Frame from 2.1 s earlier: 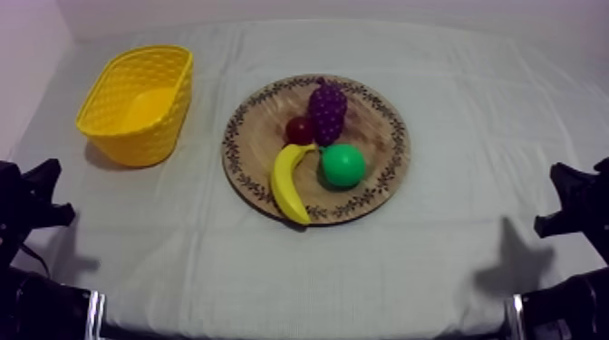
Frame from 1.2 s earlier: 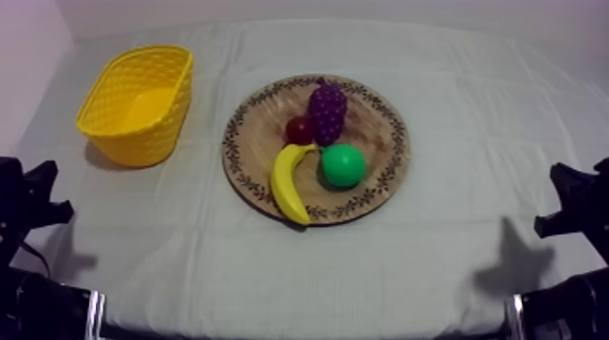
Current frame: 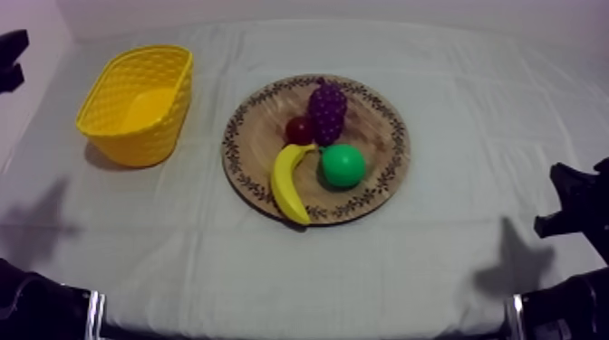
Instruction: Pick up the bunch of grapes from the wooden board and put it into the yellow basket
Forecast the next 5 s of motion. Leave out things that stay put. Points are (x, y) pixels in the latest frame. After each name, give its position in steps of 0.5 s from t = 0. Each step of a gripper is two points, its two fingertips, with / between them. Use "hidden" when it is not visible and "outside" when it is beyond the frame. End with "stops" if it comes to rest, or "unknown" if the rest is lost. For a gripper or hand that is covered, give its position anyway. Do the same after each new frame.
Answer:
robot's left gripper: (37, 69)/(37, 69) (34, 1)/(34, 1) outside outside outside (329, 8)/(329, 8) (350, 45)/(350, 45) (343, 57)/(343, 57) (334, 64)/(334, 64) (304, 91)/(304, 91) (314, 80)/(315, 80)

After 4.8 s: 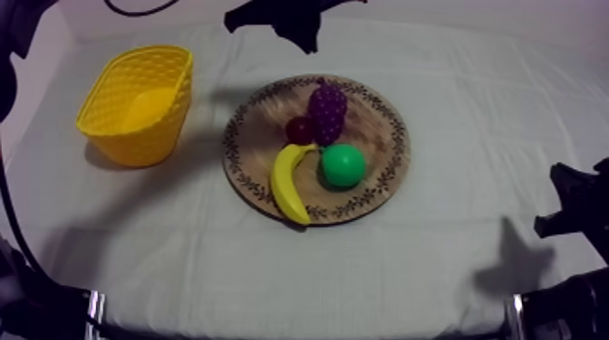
purple grape bunch: (327, 112) (327, 112) (327, 112) (327, 112) (327, 112) (327, 112) (327, 113) (327, 114) (325, 108) (324, 98) (322, 88)
robot's left gripper: (312, 79)/(312, 79) (302, 78)/(332, 79) (298, 76)/(347, 78) (291, 82)/(357, 85) (297, 109)/(356, 116) (302, 114)/(359, 122) (306, 124)/(359, 133) (304, 131)/(355, 140) (310, 133)/(349, 141) (312, 128)/(351, 137) (314, 108)/(353, 123)

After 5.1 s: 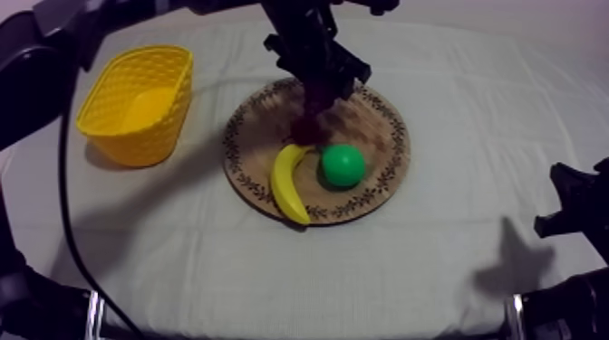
purple grape bunch: (322, 86) (306, 84) (213, 40) (102, 39) (112, 49) (123, 60) (151, 72) (138, 104) (132, 113) (130, 115) (129, 116)
robot's left gripper: (313, 105)/(352, 122) (305, 93)/(347, 121) (215, 52)/(260, 69) (104, 57)/(144, 57) (95, 65)/(133, 60) (123, 87)/(160, 83) (127, 79)/(175, 75) (117, 79)/(169, 73) (112, 82)/(138, 80) (99, 113)/(100, 113) (90, 166)/(90, 166)

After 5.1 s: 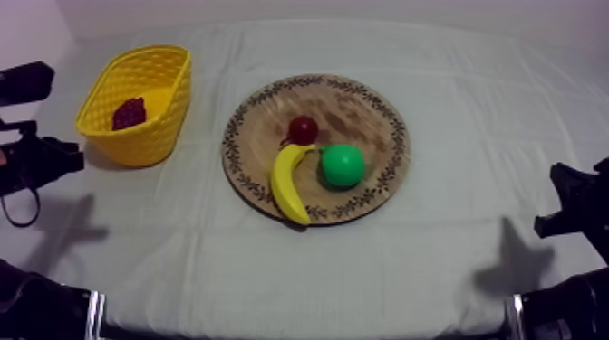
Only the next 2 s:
robot's left gripper: (89, 171)/(89, 171) (75, 184)/(75, 184) (66, 188)/(66, 188) (69, 187)/(69, 187) (72, 188)/(72, 188)

